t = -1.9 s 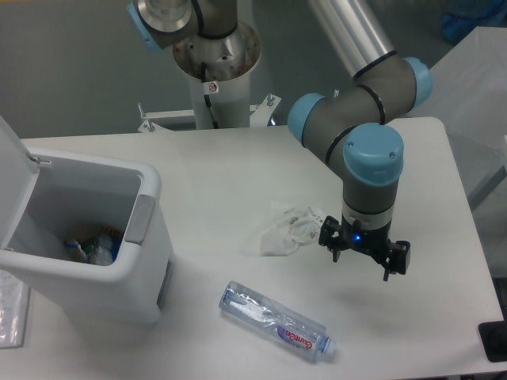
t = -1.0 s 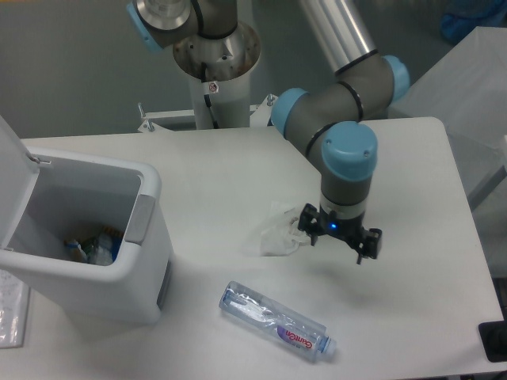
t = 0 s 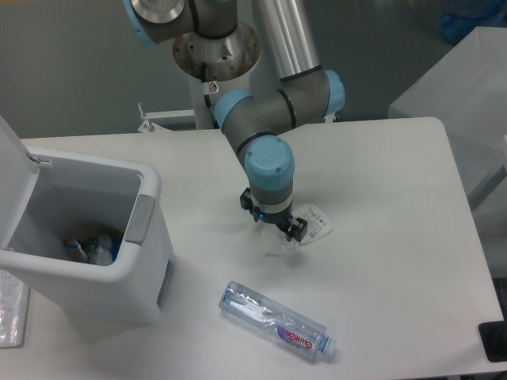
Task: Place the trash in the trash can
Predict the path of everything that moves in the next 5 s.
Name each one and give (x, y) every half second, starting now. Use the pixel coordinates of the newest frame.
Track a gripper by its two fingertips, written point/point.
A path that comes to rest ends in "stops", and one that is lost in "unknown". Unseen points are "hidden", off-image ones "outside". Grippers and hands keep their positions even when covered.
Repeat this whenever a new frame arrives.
crumpled white plastic wrapper: (291, 230) (292, 243) (287, 263) (274, 279) (221, 260) (147, 232) (107, 219) (111, 223) (111, 231) stops
gripper: (292, 236)/(258, 216) (279, 233)/(279, 233) (284, 260)/(284, 260) (277, 284)/(277, 284) (259, 280)/(259, 280) (167, 240)/(167, 240) (83, 197)/(40, 175) (99, 194)/(31, 158) (259, 246)/(203, 232) (325, 275)/(283, 286) (351, 317)/(319, 344)

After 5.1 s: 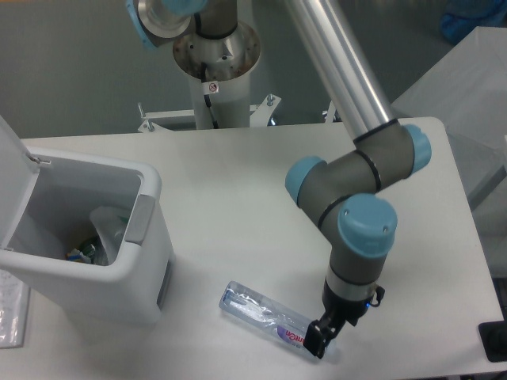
clear plastic water bottle: (276, 321) (276, 321) (276, 321) (277, 315) (282, 316) (294, 319) (301, 322) (242, 302) (158, 258) (101, 236) (63, 241)
gripper: (351, 322)/(319, 351) (345, 332)/(315, 364) (326, 328)/(295, 359) (316, 330)/(291, 353) (315, 334)/(294, 354) (345, 338)/(323, 360) (367, 348)/(336, 366) (304, 329)/(256, 328) (172, 283)/(119, 266) (128, 264)/(76, 245) (79, 271)/(29, 250)

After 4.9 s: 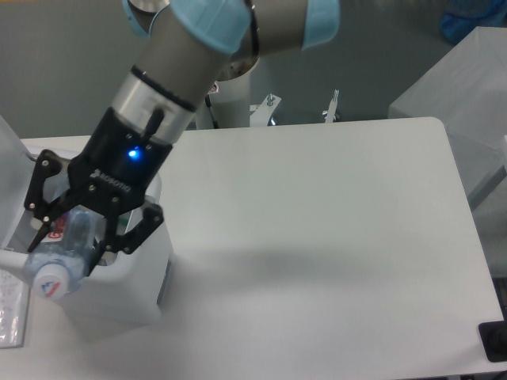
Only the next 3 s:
clear plastic water bottle: (65, 241) (55, 241) (109, 248) stops
gripper: (85, 269)/(34, 248) (70, 268)/(23, 244) (85, 255)/(21, 219) (170, 251)/(108, 218) (323, 289)/(257, 273) (395, 273)/(335, 267) (391, 251)/(340, 233)

